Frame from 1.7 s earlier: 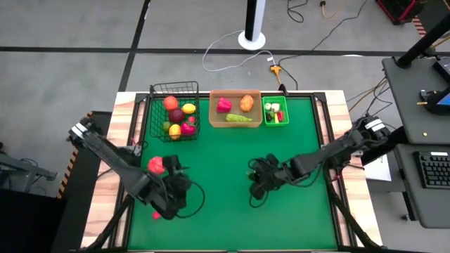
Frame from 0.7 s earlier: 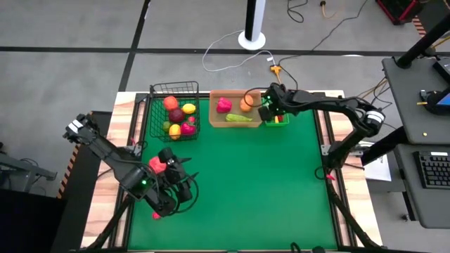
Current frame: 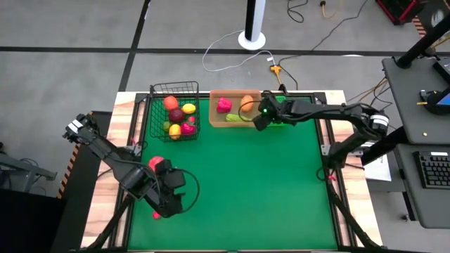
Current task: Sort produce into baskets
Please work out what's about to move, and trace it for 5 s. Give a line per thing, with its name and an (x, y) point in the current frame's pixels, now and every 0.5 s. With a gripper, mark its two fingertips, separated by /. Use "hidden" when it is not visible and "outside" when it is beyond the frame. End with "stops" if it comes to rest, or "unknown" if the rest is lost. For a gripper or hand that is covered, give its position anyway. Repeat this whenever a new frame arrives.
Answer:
small red fruit: (156, 215) hidden hidden hidden hidden hidden hidden hidden (186, 176) (184, 144) (178, 113)
robot's left gripper: (183, 181)/(186, 194) (156, 201)/(163, 211) (151, 212)/(158, 222) (152, 211)/(158, 221) (152, 209)/(158, 219) (153, 210)/(159, 220) (155, 214)/(156, 216) (169, 208)/(170, 211) (184, 182)/(185, 185) (189, 152)/(190, 154) (185, 115)/(186, 117)
robot's right gripper: (264, 116)/(270, 113) (257, 125)/(263, 121) (254, 135)/(259, 130) (254, 136)/(259, 131) (253, 137)/(259, 132) (254, 137)/(259, 132) (254, 138)/(259, 133) (254, 138)/(259, 133) (250, 144)/(255, 138) (248, 150)/(253, 145) (248, 159)/(252, 153)

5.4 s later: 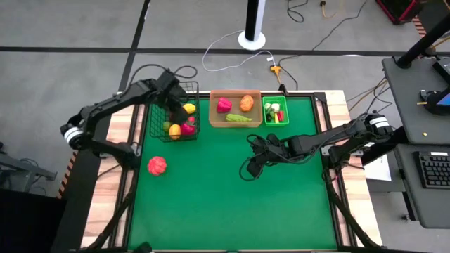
red ribbed pumpkin: (157, 166) (157, 166) (157, 166) hidden hidden hidden (157, 166) (157, 166) (157, 166) (158, 165) (169, 168)
robot's left gripper: (180, 107)/(181, 108) (179, 106)/(180, 108) (179, 104)/(181, 107) (178, 106)/(182, 112) (181, 136)/(185, 142) (170, 171)/(174, 178) (161, 177)/(166, 183) (153, 167)/(162, 177) (150, 164)/(162, 175) (149, 163)/(160, 173) (158, 171)/(164, 179)

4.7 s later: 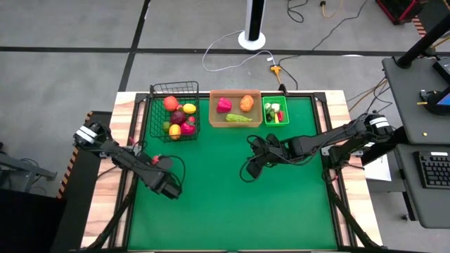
red ribbed pumpkin: (158, 164) (176, 170) (191, 175) (206, 180) (218, 184) (219, 184) (219, 184) (225, 170) (238, 121) (239, 100) (237, 99)
robot's left gripper: (152, 165)/(160, 173) (170, 171)/(175, 181) (203, 181)/(202, 194) (209, 182)/(209, 195) (216, 180)/(216, 193) (218, 180)/(217, 193) (218, 177)/(218, 192) (205, 163)/(208, 180) (194, 155)/(199, 171) (191, 152)/(197, 167) (189, 151)/(195, 166)
robot's right gripper: (247, 158)/(252, 152) (245, 159)/(249, 152) (231, 178)/(231, 169) (233, 191)/(230, 176) (227, 195)/(224, 174) (223, 191)/(221, 171) (223, 190)/(220, 175) (228, 181)/(226, 167) (236, 125)/(242, 117) (237, 101)/(244, 95) (235, 101)/(243, 95)

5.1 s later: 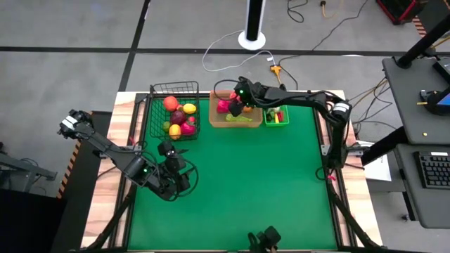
robot's left gripper: (189, 151)/(195, 166) (187, 151)/(194, 166) (187, 151)/(194, 166) (187, 151)/(194, 166) (192, 155)/(199, 169) (206, 158)/(210, 176) (176, 127)/(179, 144) (160, 123)/(163, 139) (163, 124)/(167, 138) (168, 129)/(172, 143) (172, 132)/(177, 145)
robot's right gripper: (235, 101)/(242, 95) (235, 102)/(243, 96) (235, 105)/(245, 97) (237, 103)/(246, 96) (233, 112)/(240, 103) (237, 142)/(241, 131) (254, 133)/(258, 121) (272, 132)/(275, 121) (284, 134)/(286, 123) (291, 140)/(292, 128) (286, 146)/(288, 135)

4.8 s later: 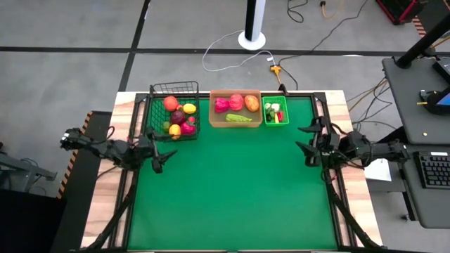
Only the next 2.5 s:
robot's right gripper: (290, 143)/(291, 132) (284, 149)/(285, 137) stops

